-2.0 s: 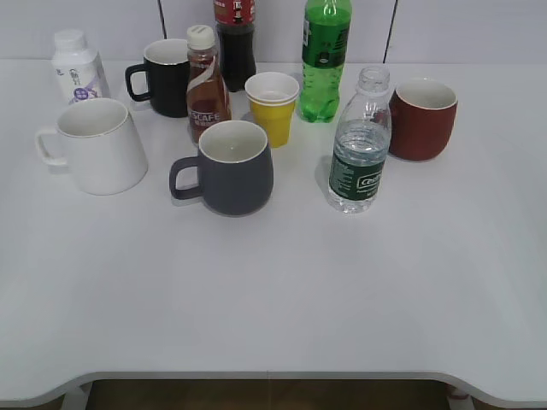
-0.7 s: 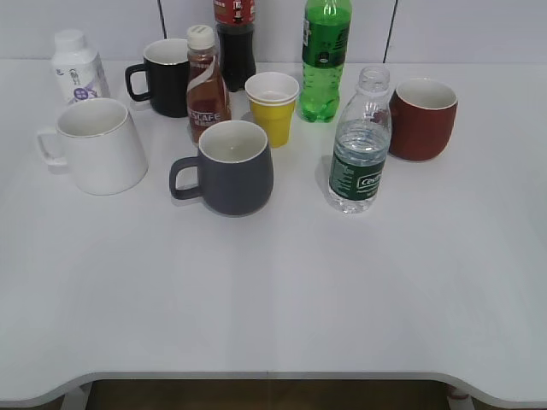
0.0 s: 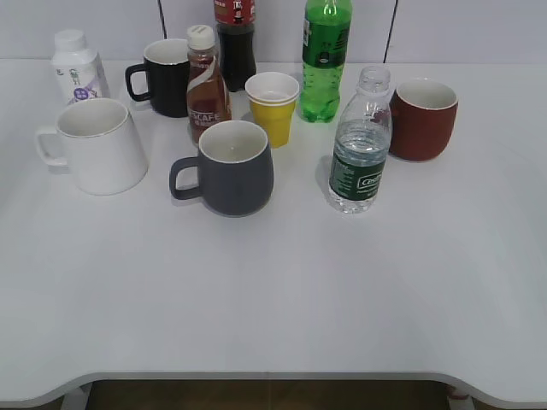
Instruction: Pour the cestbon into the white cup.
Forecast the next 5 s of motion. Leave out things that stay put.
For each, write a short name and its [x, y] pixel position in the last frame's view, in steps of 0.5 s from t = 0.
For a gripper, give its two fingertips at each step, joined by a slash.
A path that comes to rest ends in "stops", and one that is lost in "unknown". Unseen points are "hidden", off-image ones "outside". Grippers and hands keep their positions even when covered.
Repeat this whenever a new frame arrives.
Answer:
white mug: [96, 146] [96, 146] [96, 146] [96, 145] [95, 141] [96, 140] [88, 133] [79, 124] [71, 118] [66, 114] [78, 122]
robot's left gripper: outside outside outside/[26, 158] [5, 151]/[38, 154] [17, 125]/[46, 128] [37, 136]/[62, 141] [55, 118]/[70, 122] [54, 106]/[56, 107] [16, 72]/[19, 73] [18, 73]/[21, 74] [18, 57]/[21, 58]
robot's right gripper: outside outside outside outside outside outside outside outside outside [456, 188]/[511, 171] [351, 171]/[400, 159]

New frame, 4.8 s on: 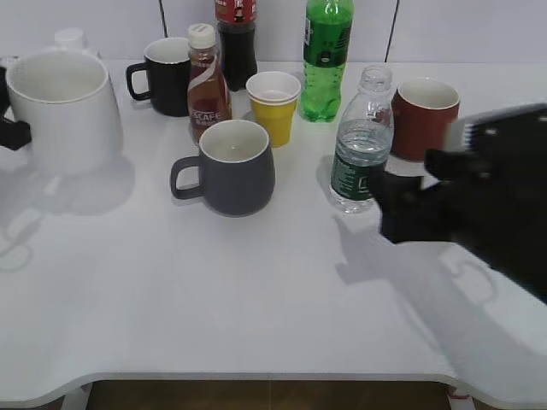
white mug: [62, 112] [112, 144] [161, 176] [211, 208] [215, 221] [217, 231] [217, 231] [217, 231] [218, 230] [188, 183] [116, 119]
clear Cestbon water bottle with green label: [362, 141] [345, 116] [329, 91] [313, 66] [299, 93] [288, 112] [283, 93] [276, 69] [279, 75] [329, 67] [394, 62]
robot's left gripper: [22, 67]/[24, 68] [32, 68]/[34, 69] [144, 118]/[146, 120] [184, 147]/[186, 149] [188, 163]/[190, 165] [188, 167]/[190, 169] [188, 167]/[190, 169] [188, 167]/[190, 169] [188, 167]/[190, 169] [186, 157]/[188, 159] [61, 70]/[64, 71]
robot's right gripper: [376, 176]/[428, 161] [328, 148]/[370, 145] [303, 142]/[336, 117] [296, 94]/[311, 42] [279, 135]/[275, 82] [283, 131]/[269, 81] [277, 97]/[264, 45] [278, 68]/[263, 14] [285, 66]/[274, 11] [279, 108]/[304, 64] [364, 67]/[403, 58]

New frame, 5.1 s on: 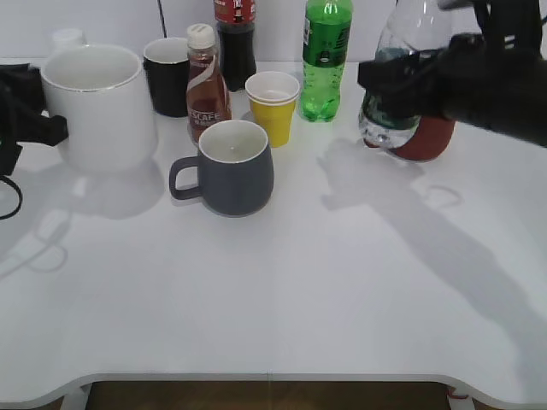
white mug: [97, 109] [110, 164] stops
clear Cestbon water bottle with green label: [403, 66] [396, 93] [396, 94] [382, 116] [365, 145] stops
robot's left gripper: [52, 73]/[55, 74] [71, 139]/[73, 139] [64, 152]/[78, 155] [46, 167]/[66, 171] [29, 166]/[49, 170] outside outside stops
robot's right gripper: [364, 78]/[402, 69] [358, 113]/[393, 101] [358, 114]/[393, 103] [348, 136]/[381, 125] [331, 165]/[365, 150] [364, 74]/[413, 50] [531, 6]/outside outside stops

